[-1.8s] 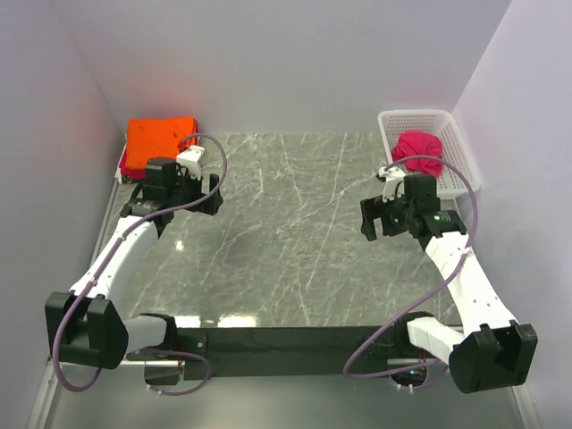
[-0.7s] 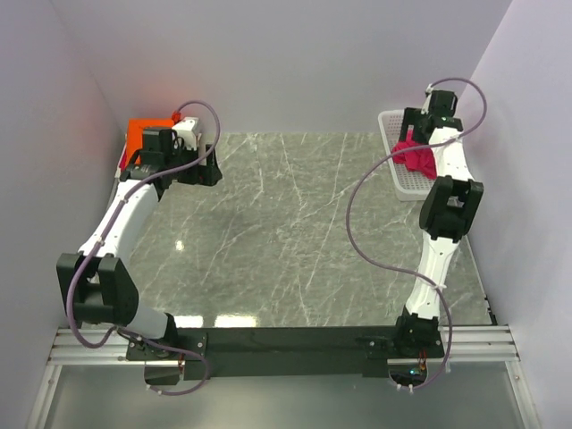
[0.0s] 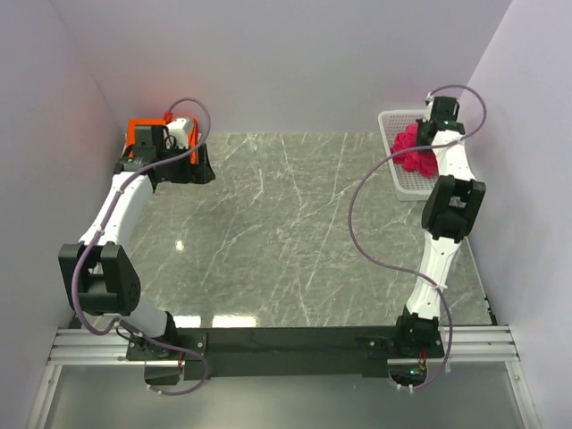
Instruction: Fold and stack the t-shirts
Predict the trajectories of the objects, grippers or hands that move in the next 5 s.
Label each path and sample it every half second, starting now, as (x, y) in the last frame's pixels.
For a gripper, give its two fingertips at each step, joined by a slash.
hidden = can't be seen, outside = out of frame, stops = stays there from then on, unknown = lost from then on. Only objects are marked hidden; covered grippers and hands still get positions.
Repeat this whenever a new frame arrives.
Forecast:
crimson t-shirt: (416, 150) (409, 106) (341, 142) (296, 181) (259, 215) (246, 228) (249, 229) (254, 237) stops
robot's left gripper: (187, 175)/(214, 176) (167, 171)/(190, 168) (161, 162)/(186, 167) (164, 174)/(186, 180) (158, 189)/(176, 192) (192, 227)/(205, 236) (189, 246)/(189, 246) (177, 248)/(183, 256) (186, 250)/(192, 262) (194, 244)/(201, 258) (212, 247)/(218, 261)
robot's right gripper: (419, 148)/(419, 148) (412, 82)/(413, 81) (369, 95)/(371, 94) (325, 149)/(326, 148) (247, 218)/(257, 194) (307, 225)/(323, 213) (327, 226)/(327, 226) (347, 249)/(351, 244) (341, 237)/(349, 230) (337, 233)/(338, 232) (339, 214)/(339, 214)

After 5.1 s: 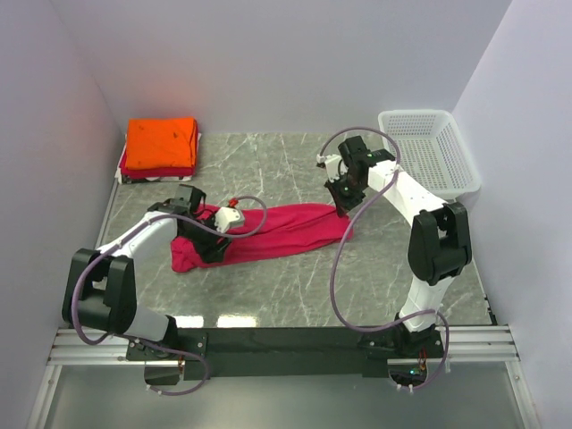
crimson t-shirt: (257, 235) (259, 236) (257, 236) (251, 228) (246, 222) (246, 221) (270, 213) (278, 212) (277, 212) (272, 213) (264, 217)
robot's left gripper: (216, 246)/(223, 260) (230, 245)/(235, 251) (227, 231)/(227, 231) (204, 165)/(204, 165) (206, 159)/(206, 159) (205, 156)/(205, 156) (190, 122)/(190, 122) (198, 154)/(206, 160) (226, 237)/(230, 243) (196, 255)/(196, 255) (196, 247)/(196, 250)
robot's right gripper: (339, 215)/(339, 215) (341, 219)/(341, 219) (341, 222)/(343, 220) (341, 223)/(346, 219) (333, 212)/(342, 205) (325, 214)/(331, 209) (346, 176)/(346, 176) (357, 178)/(357, 178) (354, 161)/(354, 161) (353, 150)/(353, 150) (339, 177)/(354, 171)

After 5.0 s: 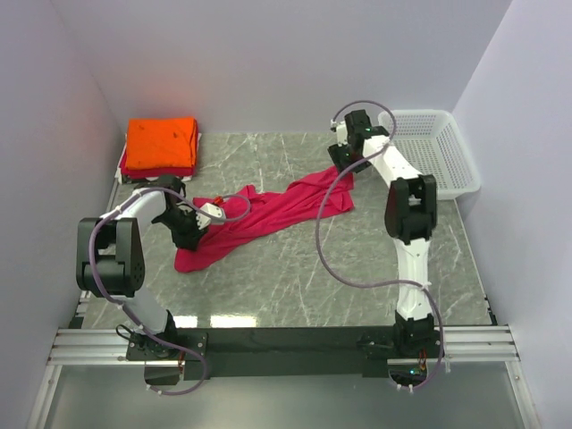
crimson t-shirt: (264, 217) (264, 217) (264, 217) (264, 217) (264, 217) (264, 217) (264, 217) (264, 217) (265, 217) (277, 220) (282, 234)
robot's left gripper: (196, 246)/(196, 250) (197, 242)/(199, 249) (196, 239)/(199, 247) (179, 219)/(185, 226) (183, 215)/(192, 220) (196, 213)/(199, 215) (197, 215)/(197, 215) (197, 215)/(197, 215) (189, 212)/(189, 212) (177, 265)/(177, 265) (186, 286)/(186, 286)
robot's right gripper: (340, 177)/(355, 172) (333, 186)/(344, 182) (333, 204)/(338, 203) (357, 220)/(357, 220) (365, 246)/(365, 246) (353, 231)/(360, 229) (346, 226)/(354, 226) (340, 222)/(347, 222) (354, 209)/(354, 209) (381, 228)/(381, 228) (390, 261)/(390, 261)

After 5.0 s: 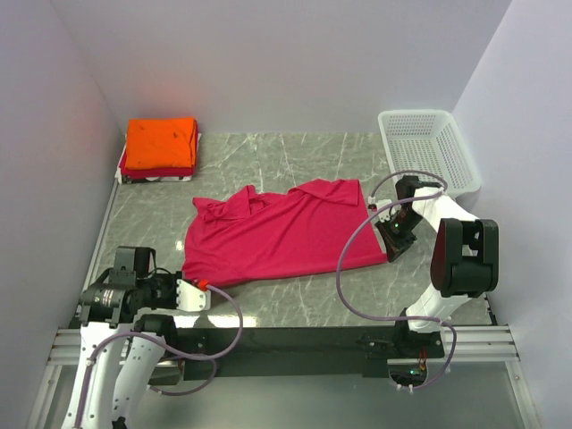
crimson t-shirt: (282, 234) (282, 227) (275, 155) (277, 134) (277, 147) (286, 104) (277, 73) (278, 116) (280, 163) (281, 210) (282, 213)
robot's left gripper: (184, 286)/(184, 286) (195, 234)/(195, 234) (148, 101)/(148, 101) (119, 74)/(119, 74) (117, 51)/(117, 51) (144, 12)/(144, 12) (135, 18)/(135, 18) (177, 157)/(177, 157) (174, 229)/(174, 229) (174, 252)/(177, 265) (196, 212)/(199, 215)
robot's right gripper: (390, 261)/(390, 261) (387, 220)/(387, 220) (405, 119)/(405, 119) (438, 84)/(438, 84) (432, 79)/(432, 79) (415, 50)/(415, 50) (424, 33)/(424, 33) (383, 161)/(383, 161) (386, 214)/(386, 214) (380, 245)/(390, 232) (359, 229)/(363, 227)

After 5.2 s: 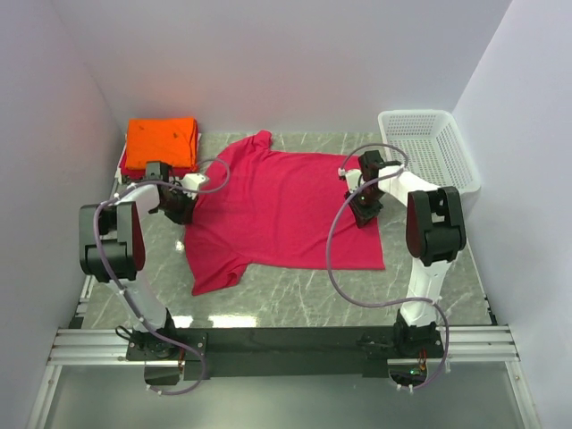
crimson t-shirt: (282, 213) (282, 236) (281, 238) (282, 245) (282, 245) (282, 242) (277, 232) (273, 225) stops
robot's left gripper: (190, 221)/(192, 222) (182, 256)/(183, 259) (201, 206)/(204, 208) (192, 240)/(197, 243) (207, 188)/(212, 191) (216, 211)/(218, 212) (217, 178)/(220, 180) (212, 170)/(226, 177) (223, 259)/(227, 275) (234, 275)/(239, 290) (250, 295)/(250, 295)
robot's right gripper: (359, 227)/(363, 225) (371, 257)/(374, 254) (351, 213)/(356, 211) (357, 229)/(363, 226) (358, 201)/(360, 200) (360, 206)/(360, 206) (358, 175)/(358, 175) (357, 171)/(369, 165) (357, 245)/(365, 242) (355, 255)/(363, 252) (357, 255)/(365, 252)

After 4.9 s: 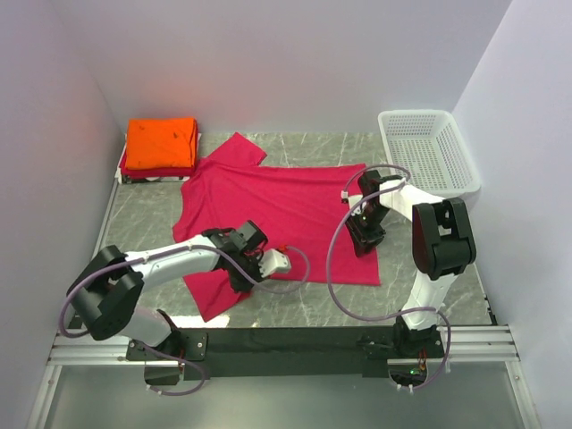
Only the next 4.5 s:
robot's left gripper: (248, 291)/(248, 291) (245, 283)/(248, 299) (192, 267)/(198, 275) (183, 282)/(185, 290) (186, 244)/(190, 250) (183, 270)/(187, 277) (189, 176)/(199, 187) (196, 164)/(207, 173) (196, 165)/(207, 174) (197, 152)/(209, 158)
robot's right gripper: (357, 255)/(365, 253) (360, 251)/(368, 249) (367, 263)/(373, 260) (379, 272)/(384, 269) (371, 252)/(376, 248) (373, 262)/(378, 259) (368, 180)/(379, 177) (361, 172)/(371, 171) (362, 171)/(371, 171) (365, 172)/(365, 172)

